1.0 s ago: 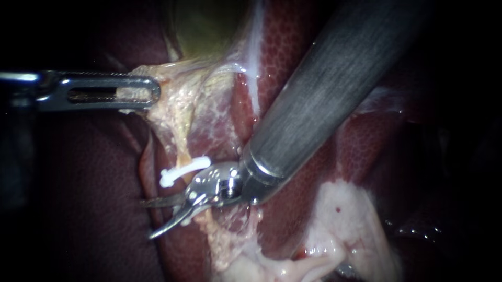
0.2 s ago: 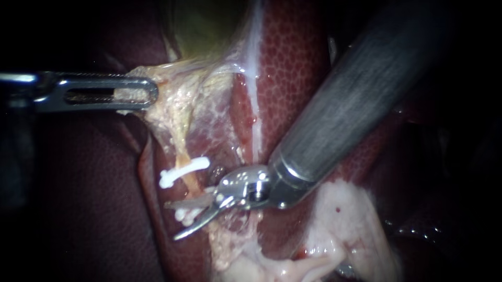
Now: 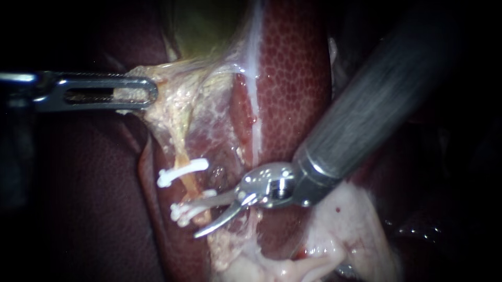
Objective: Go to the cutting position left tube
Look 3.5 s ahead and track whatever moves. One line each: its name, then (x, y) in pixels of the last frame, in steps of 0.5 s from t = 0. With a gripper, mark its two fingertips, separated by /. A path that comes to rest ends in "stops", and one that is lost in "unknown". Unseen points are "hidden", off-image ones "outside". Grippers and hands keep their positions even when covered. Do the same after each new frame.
yellowish tissue tube with white clips: (189, 186) (188, 186) (188, 186) (186, 186) (183, 187) (179, 187) stops
right gripper: (185, 204)/(195, 236) (213, 180)/(224, 212) (194, 175)/(204, 207) (181, 178)/(190, 209) (167, 181)/(174, 213) (149, 185)/(155, 218) (131, 190)/(136, 223) (133, 188)/(138, 221)

